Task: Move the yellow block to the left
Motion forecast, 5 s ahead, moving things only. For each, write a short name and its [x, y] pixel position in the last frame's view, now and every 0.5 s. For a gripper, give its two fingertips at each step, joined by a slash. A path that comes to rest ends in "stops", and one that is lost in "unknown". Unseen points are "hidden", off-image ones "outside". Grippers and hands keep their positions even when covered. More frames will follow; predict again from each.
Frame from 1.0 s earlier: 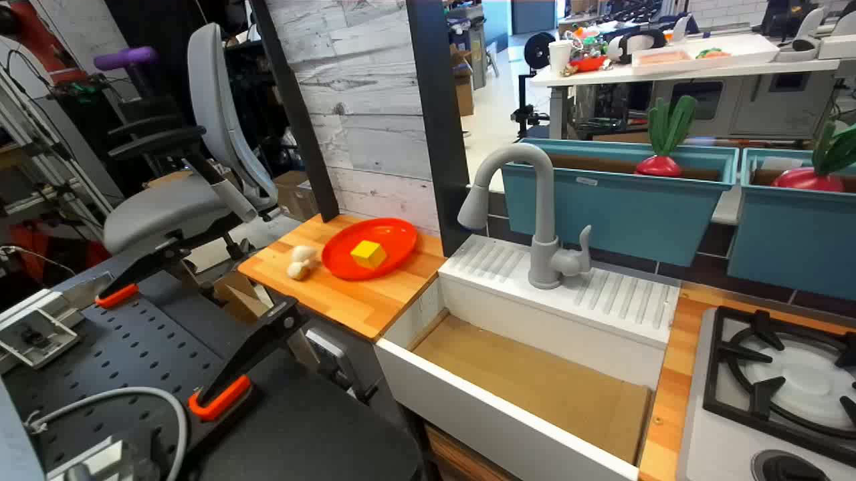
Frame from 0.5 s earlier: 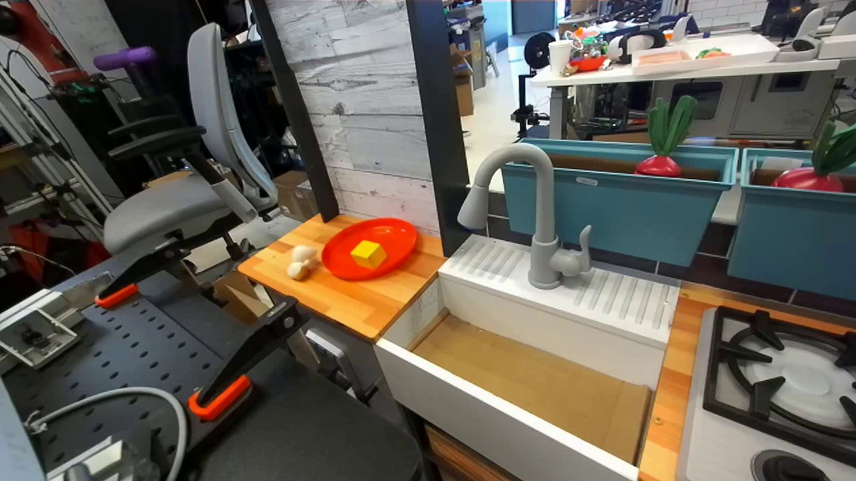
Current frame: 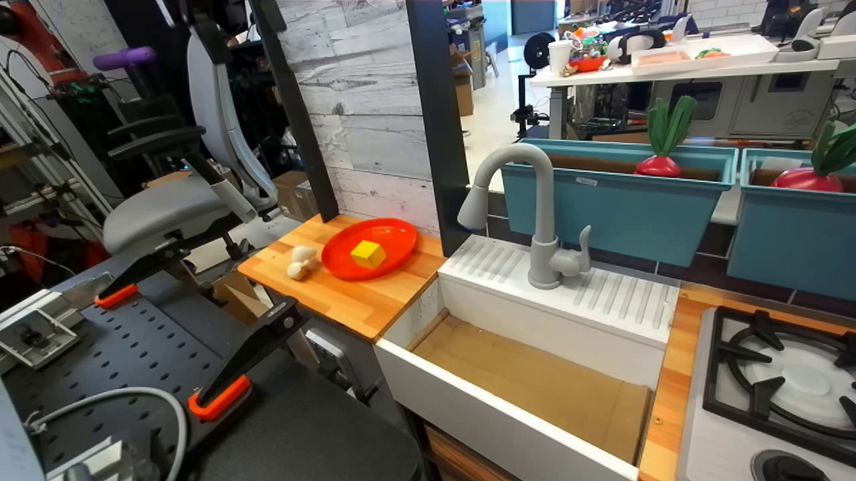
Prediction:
yellow block: [368, 255] [368, 255] [368, 255] [368, 255] [369, 255] [360, 248] [342, 238] [325, 239] [308, 240] [299, 242] [302, 244]
gripper: [279, 34]/[230, 63] [320, 178]/[277, 179] [356, 240]/[322, 230] [376, 251]/[345, 241] [379, 256]/[355, 249] [380, 255]/[366, 251] [348, 235]/[334, 233] [315, 219]/[300, 220] [307, 234]/[292, 235] [313, 243]/[298, 244] [322, 235]/[292, 237]

